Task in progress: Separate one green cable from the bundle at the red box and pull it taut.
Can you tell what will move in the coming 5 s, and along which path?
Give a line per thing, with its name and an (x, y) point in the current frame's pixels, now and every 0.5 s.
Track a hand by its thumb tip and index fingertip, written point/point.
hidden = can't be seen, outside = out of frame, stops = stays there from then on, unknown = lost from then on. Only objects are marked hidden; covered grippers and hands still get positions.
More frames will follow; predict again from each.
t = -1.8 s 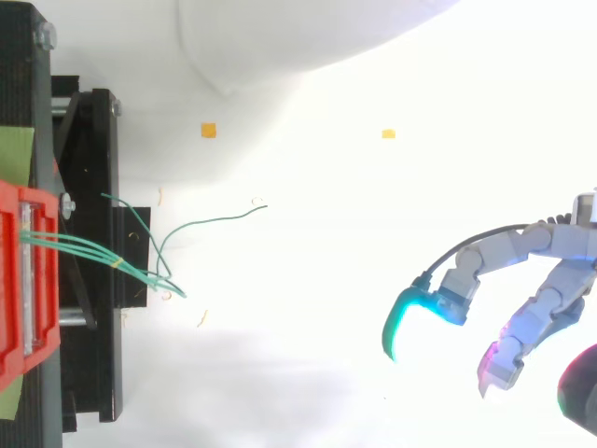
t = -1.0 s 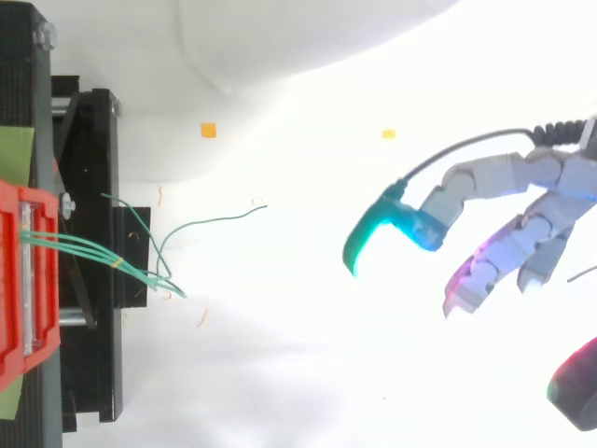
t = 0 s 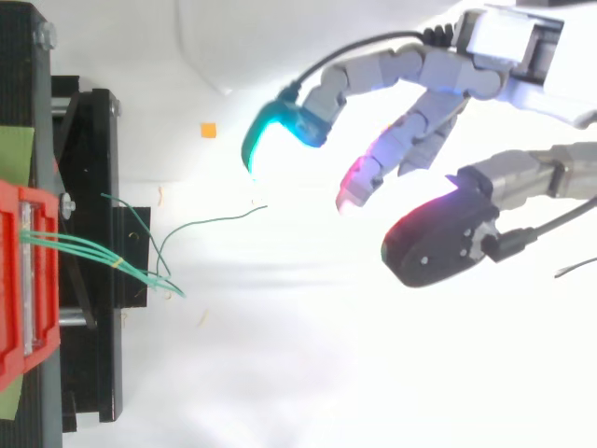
green cable bundle: (123, 258) (123, 258) (123, 258) (123, 258) (123, 261) (120, 276) (118, 291) (117, 298) (118, 293) (119, 288) (122, 278)
robot hand: (369, 245)/(263, 194) (267, 215)/(189, 175) (233, 230)/(161, 190) (227, 238)/(154, 197) (217, 252)/(142, 213) (193, 290)/(117, 264) (169, 328)/(92, 315) (155, 351)/(80, 347) (156, 352)/(88, 350) (156, 353)/(96, 354) (153, 338)/(107, 357)

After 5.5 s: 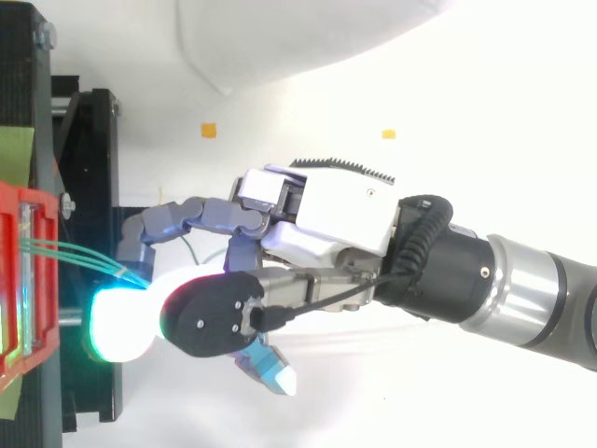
green cable bundle: (125, 265) (126, 250) (128, 233) (129, 212) (129, 195) (130, 187) (131, 182) (130, 160) (129, 144) (132, 161) (146, 205)
robot hand: (146, 314)/(119, 360) (143, 278)/(130, 341) (146, 248)/(144, 317) (134, 211)/(137, 290) (120, 182)/(122, 271) (109, 212)/(127, 270) (119, 195)/(147, 261) (142, 117)/(161, 224) (158, 63)/(170, 198) (153, 112)/(163, 223) (151, 228)/(152, 289)

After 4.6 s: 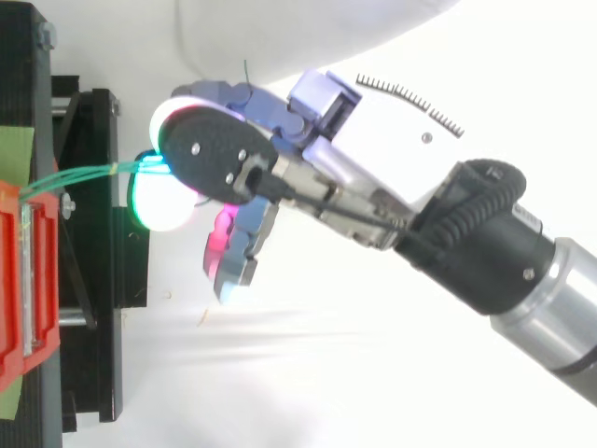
green cable bundle: (133, 165) (149, 215) (151, 189) (149, 185) (140, 214) (131, 243) (127, 257) (126, 257) (124, 264) (124, 259) (124, 259)
robot hand: (152, 124)/(161, 230) (151, 254)/(149, 304) (156, 219)/(166, 256) (156, 201)/(174, 224) (149, 209)/(172, 215) (141, 217)/(169, 207) (136, 211)/(149, 196) (179, 205)/(144, 204) (204, 196)/(134, 213) (211, 205)/(137, 228) (211, 206)/(140, 218)

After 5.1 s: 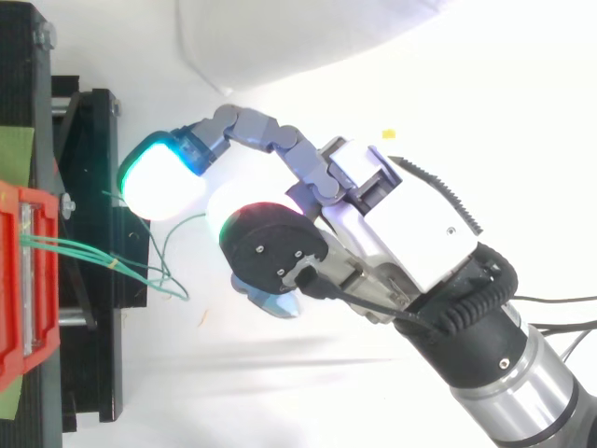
green cable bundle: (124, 259) (124, 261) (121, 263) (117, 277) (117, 280) (118, 278) (118, 277) (117, 275) (117, 274) (117, 283) (115, 321)
robot hand: (211, 206)/(141, 216) (175, 261)/(121, 246) (171, 299)/(124, 270) (169, 320)/(115, 288) (172, 314)/(110, 289) (189, 292)/(111, 287) (214, 273)/(113, 291) (174, 306)/(109, 292) (159, 315)/(104, 291) (171, 316)/(100, 304) (184, 350)/(93, 347)

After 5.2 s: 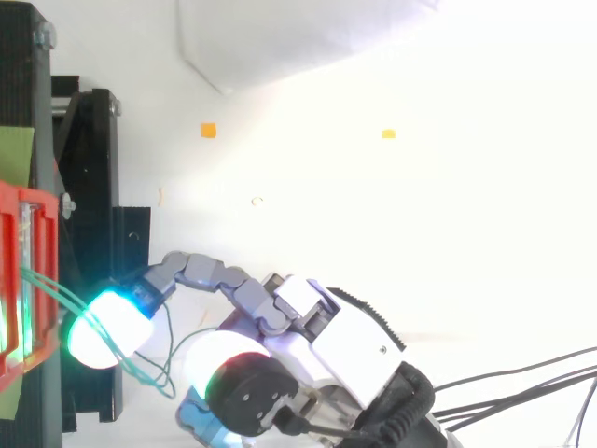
green cable bundle: (114, 336) (113, 334) (115, 332) (120, 325) (123, 318) (125, 315) (129, 314) (137, 318) (144, 321) (154, 322) (156, 307)
robot hand: (189, 363)/(90, 364) (197, 358)/(98, 373) (193, 350)/(101, 375) (188, 331)/(114, 376) (177, 327)/(126, 374) (145, 354)/(132, 371) (130, 374)/(143, 371) (142, 381)/(160, 374) (153, 389)/(176, 377) (166, 393)/(192, 377) (163, 380)/(188, 359)

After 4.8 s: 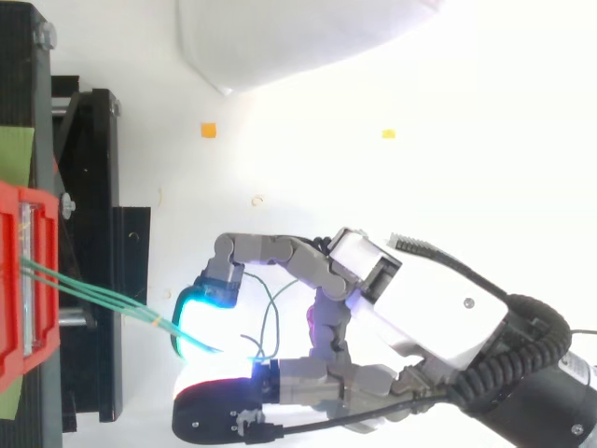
green cable bundle: (160, 315) (149, 293) (157, 298) (165, 301) (163, 294) (154, 319) (152, 316) (153, 314) (152, 312) stops
robot hand: (175, 388)/(200, 369) (144, 368)/(171, 343) (155, 372)/(182, 348) (168, 374)/(194, 352) (160, 367)/(187, 341) (147, 405)/(172, 376) (145, 416)/(169, 388) (142, 423)/(174, 387) (140, 417)/(177, 385) (143, 399)/(178, 384) (145, 396)/(178, 385)

